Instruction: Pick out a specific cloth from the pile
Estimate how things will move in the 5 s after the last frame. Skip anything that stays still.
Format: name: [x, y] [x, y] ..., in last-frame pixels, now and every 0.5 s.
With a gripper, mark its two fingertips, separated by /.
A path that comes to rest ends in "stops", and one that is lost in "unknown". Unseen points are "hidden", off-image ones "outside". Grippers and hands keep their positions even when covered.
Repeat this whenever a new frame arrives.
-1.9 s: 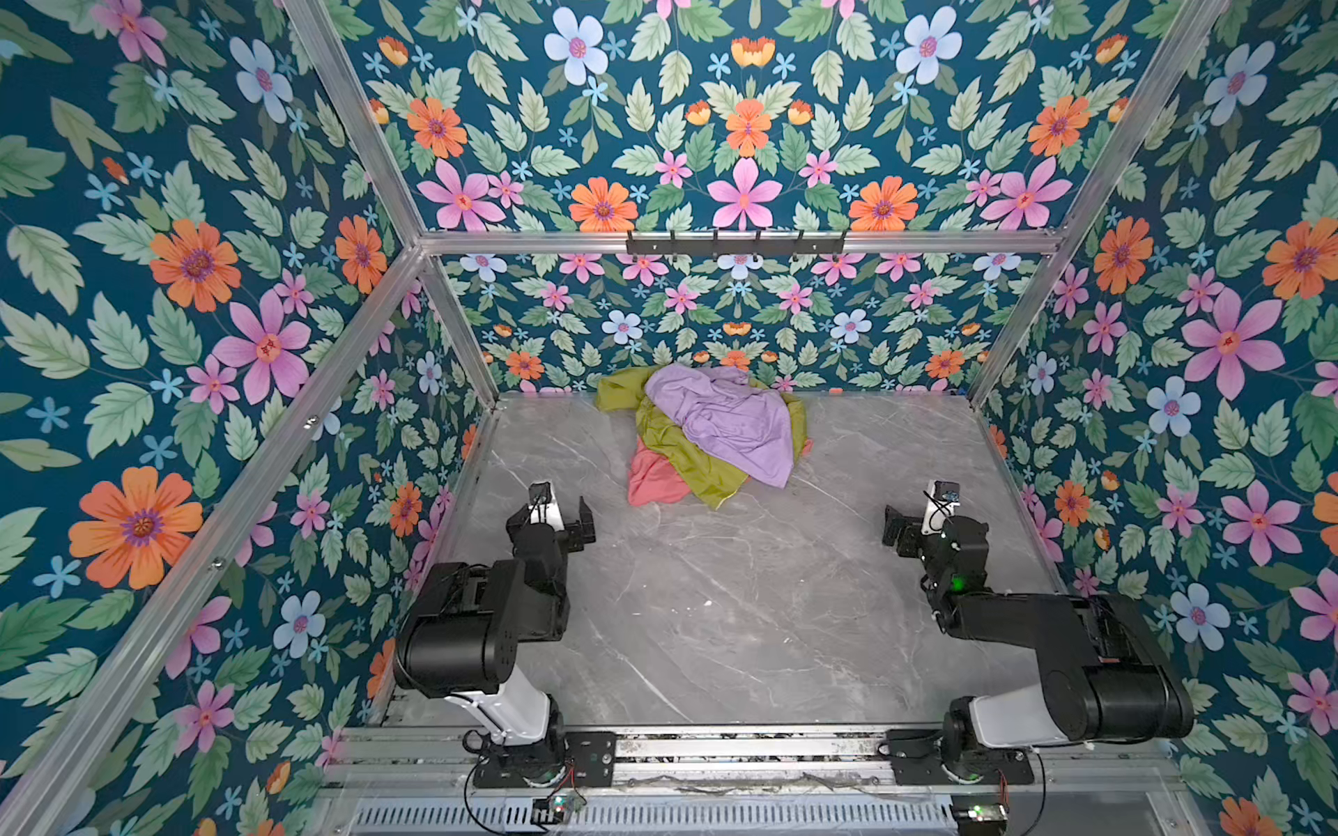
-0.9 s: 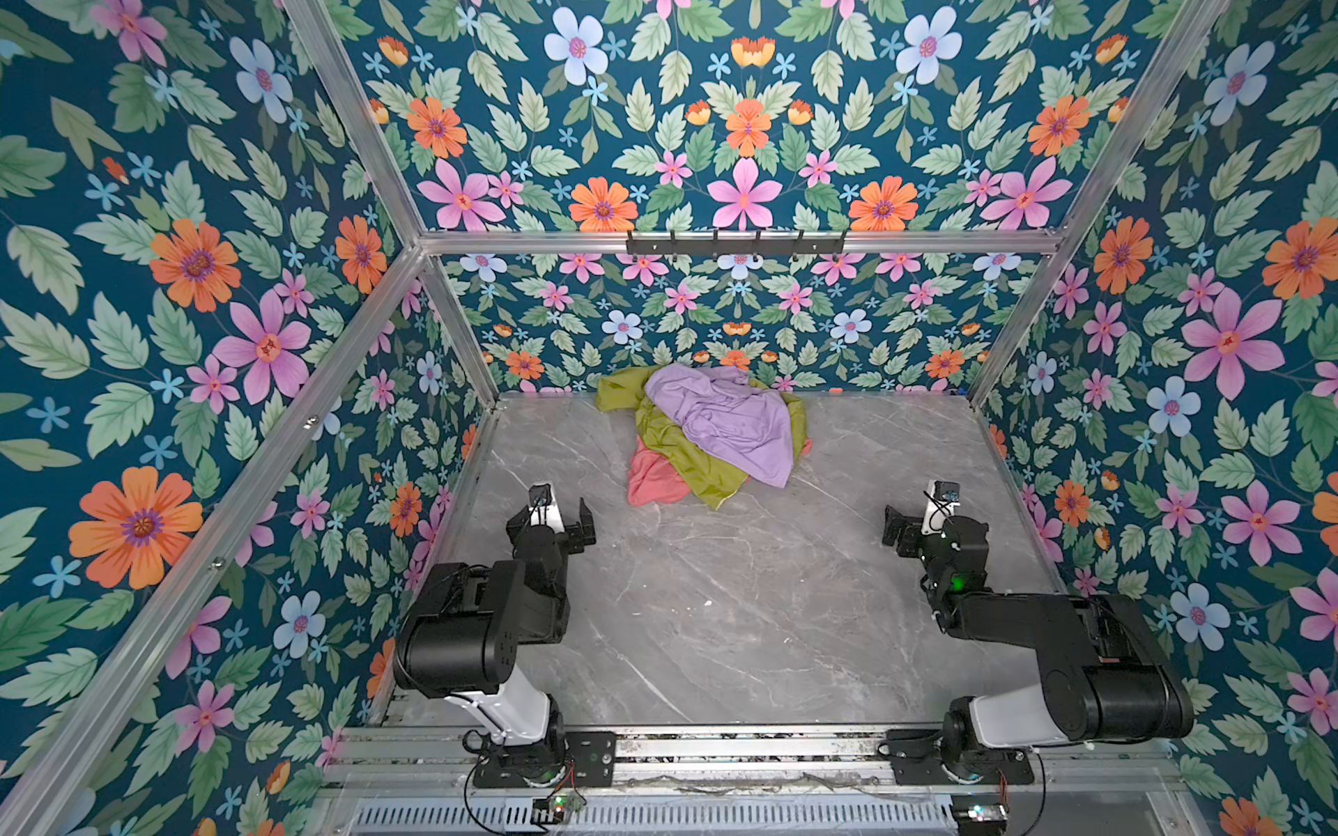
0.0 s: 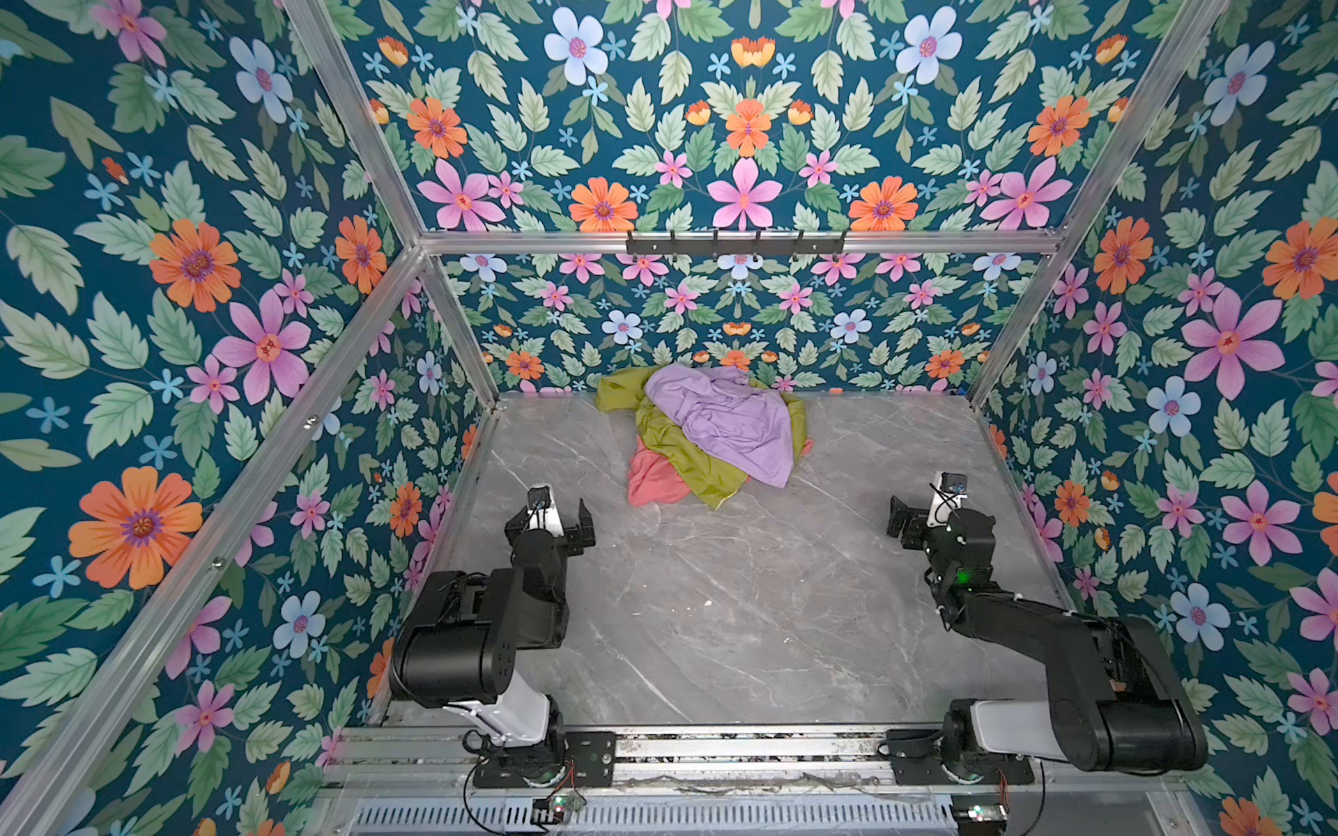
robot's left gripper: [526, 509]/[578, 502] [513, 482]/[567, 472] [532, 466]/[580, 448] [574, 476]/[612, 462] [600, 488]/[628, 475] [617, 493]/[640, 482] [631, 495]/[645, 488] [637, 490]/[643, 487] [648, 477]/[650, 476] [657, 458]/[658, 457] [663, 437]/[664, 437]
robot's right gripper: [893, 500]/[945, 505] [899, 490]/[951, 501] [856, 483]/[904, 493] [804, 492]/[851, 493] [788, 498]/[834, 497] [780, 497]/[825, 495] [778, 498]/[824, 496] [776, 500]/[822, 497] [761, 504]/[807, 496] [741, 511]/[785, 490] [737, 509]/[780, 487]

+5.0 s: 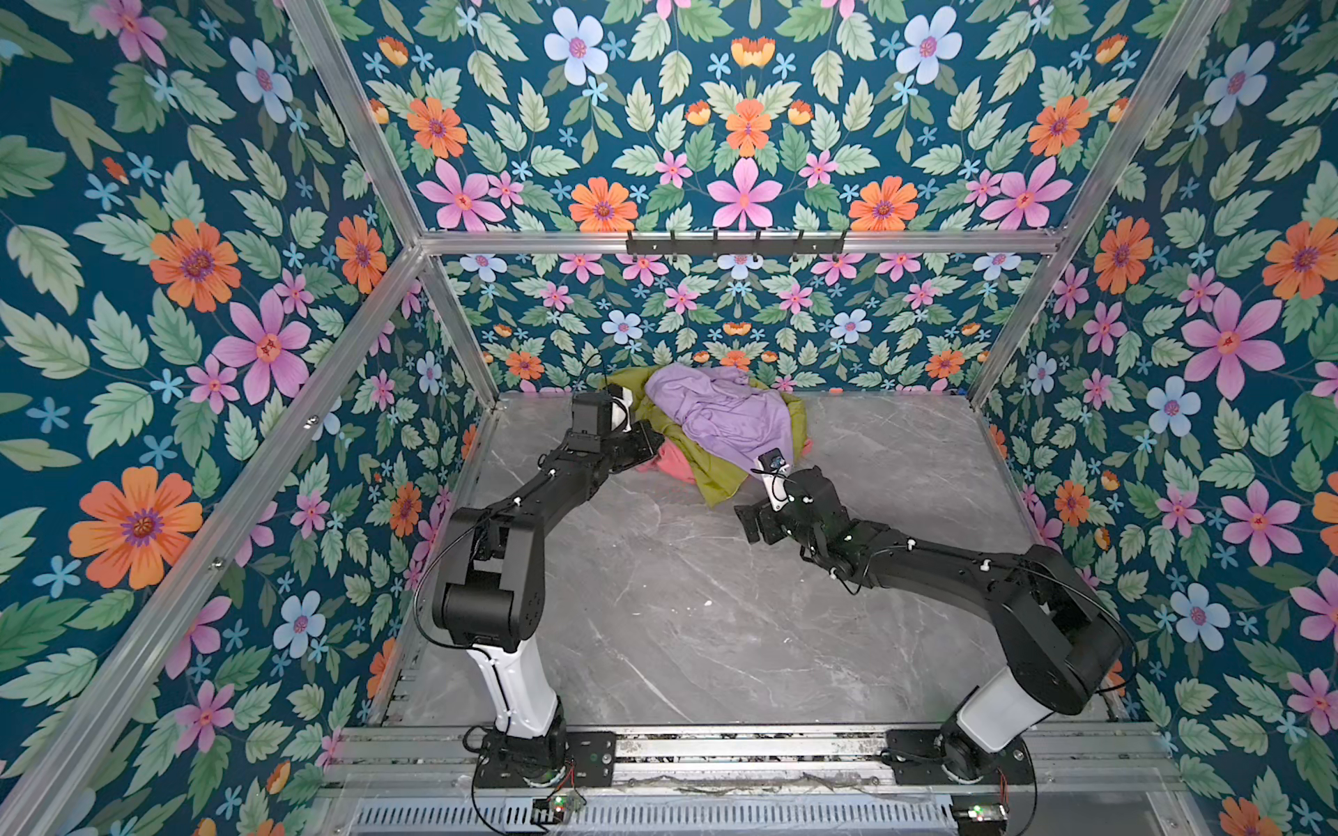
olive green cloth: [702, 431] [709, 428] [715, 426] [719, 426] stops
robot's left gripper: [663, 437]/[664, 437] [664, 420]/[665, 419] [666, 405]/[667, 405] [667, 393]/[668, 393] [670, 381]/[671, 381] [674, 370]/[675, 370] stops
robot's right gripper: [737, 509]/[780, 487] [737, 509]/[781, 487] [738, 511]/[781, 489] [738, 512]/[781, 490] [738, 511]/[781, 490] [738, 512]/[781, 489] [725, 497]/[754, 472] [699, 477]/[721, 447] [694, 444]/[709, 423] [698, 428]/[700, 426] [700, 412]/[701, 411]

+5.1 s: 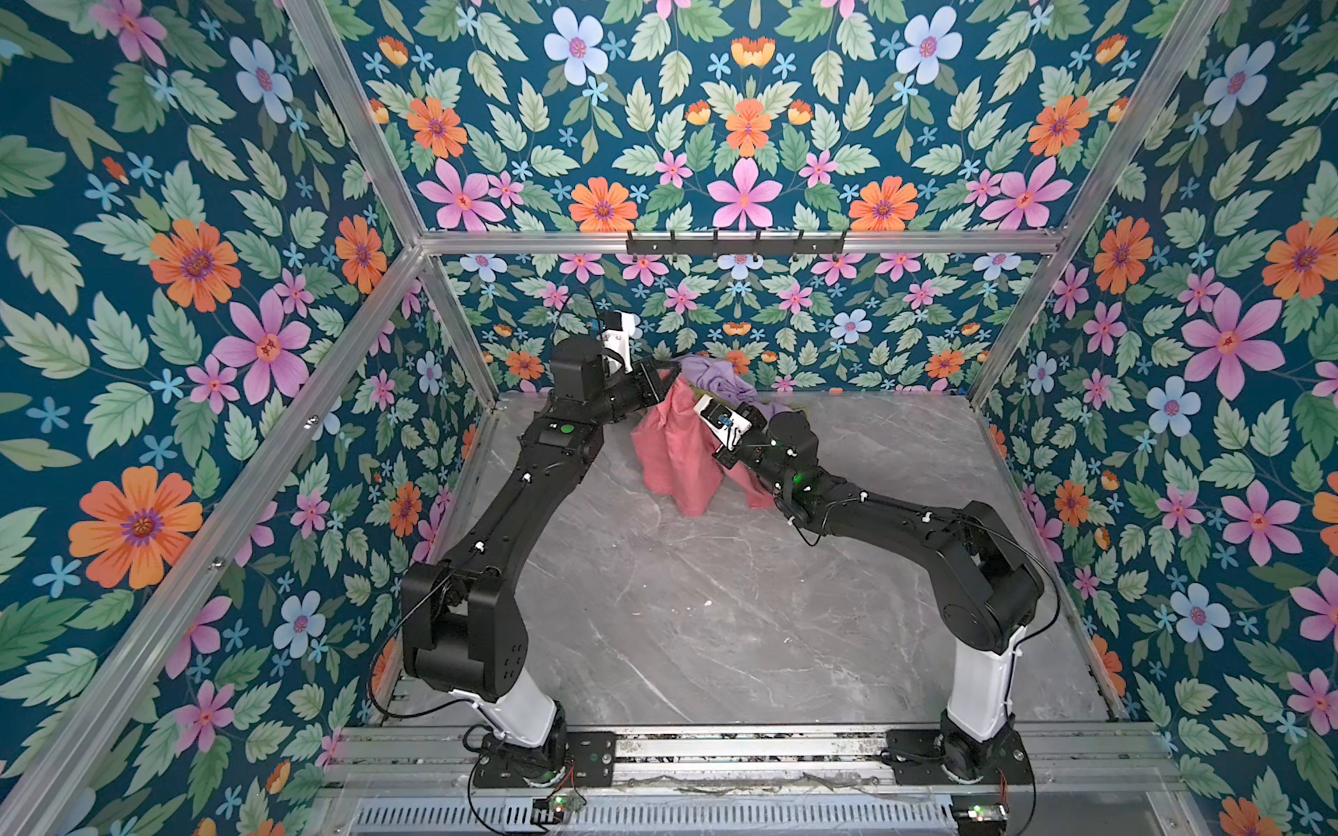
pink cloth: [688, 451] [697, 462] [698, 464] [699, 459] [703, 447] [707, 439] [707, 441] [711, 441] [711, 454] [725, 489] [769, 543]
olive green cloth: [727, 426] [721, 432] [713, 439] [710, 441] [709, 441] [709, 443] [715, 456] [719, 468] stops
robot's left gripper: [680, 366]/[681, 365] [680, 361]/[681, 360] [678, 354]/[679, 354] [678, 349]/[678, 349] [677, 346]/[678, 346] [678, 340]/[679, 339] [676, 328]/[677, 327] [677, 320]/[678, 320] [688, 330]/[689, 330] [707, 359]/[708, 359] [747, 417]/[747, 417]
robot's right gripper: [700, 408]/[702, 407] [704, 397]/[705, 395] [702, 388]/[704, 387] [700, 378]/[701, 376] [708, 366]/[710, 365] [714, 356]/[715, 354] [713, 338]/[715, 336] [718, 332]/[720, 330] [720, 352]/[722, 349] [736, 378]/[738, 376] [779, 428]/[781, 426]

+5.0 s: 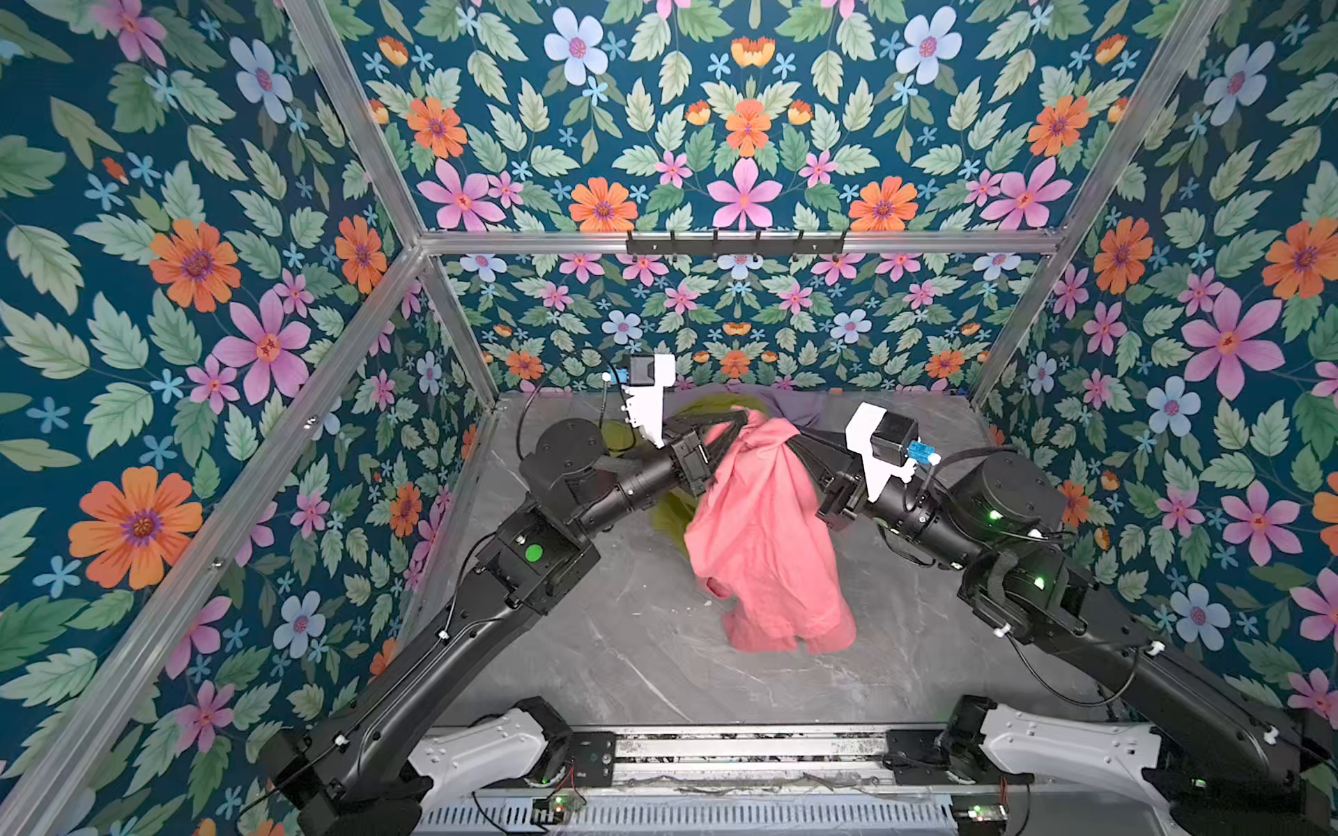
pink cloth: [769, 543] [796, 578] [790, 599] [783, 616] [781, 621] [784, 622] [783, 618] [764, 642] [750, 649] stops
robot's left gripper: [747, 417]/[747, 417] [754, 493]/[755, 493] [735, 546]/[736, 546] [718, 581]/[719, 581] [710, 606]/[711, 606] [705, 622]/[706, 621] [680, 635]/[701, 633] [672, 601]/[696, 600] [665, 598]/[689, 597] [641, 567]/[680, 567] [540, 535]/[584, 532]
robot's right gripper: [779, 428]/[781, 426] [802, 487]/[804, 485] [811, 535]/[813, 533] [818, 563]/[819, 561] [814, 578]/[815, 577] [803, 584]/[805, 584] [810, 595]/[811, 594] [784, 619]/[785, 619] [761, 620]/[769, 616] [764, 586]/[795, 568] [867, 537]/[919, 531]

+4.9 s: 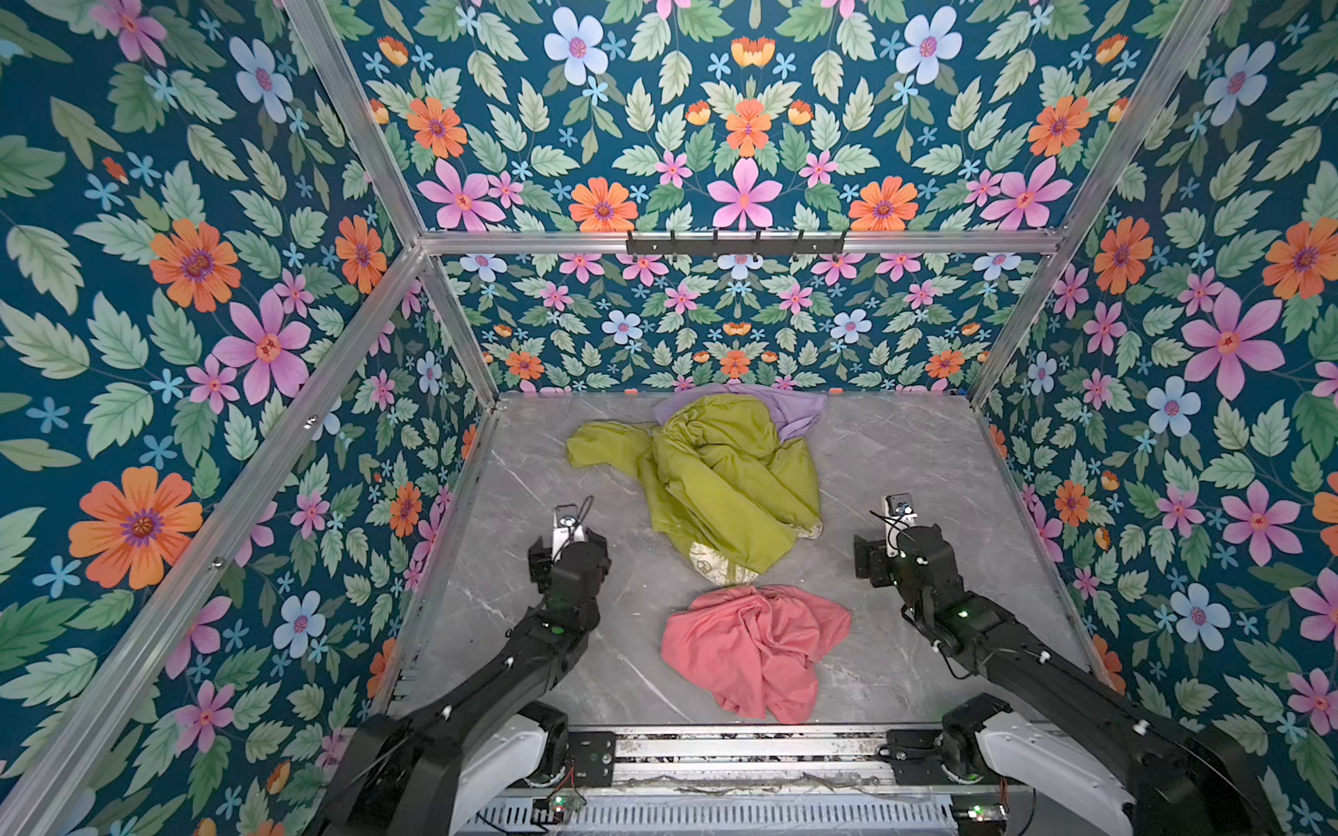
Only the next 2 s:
robot's left gripper: [546, 540]/[590, 534] [531, 521]/[570, 516] [530, 508]/[581, 503] stops
robot's right gripper: [855, 540]/[905, 533] [894, 520]/[948, 523] [895, 507]/[946, 513] stops

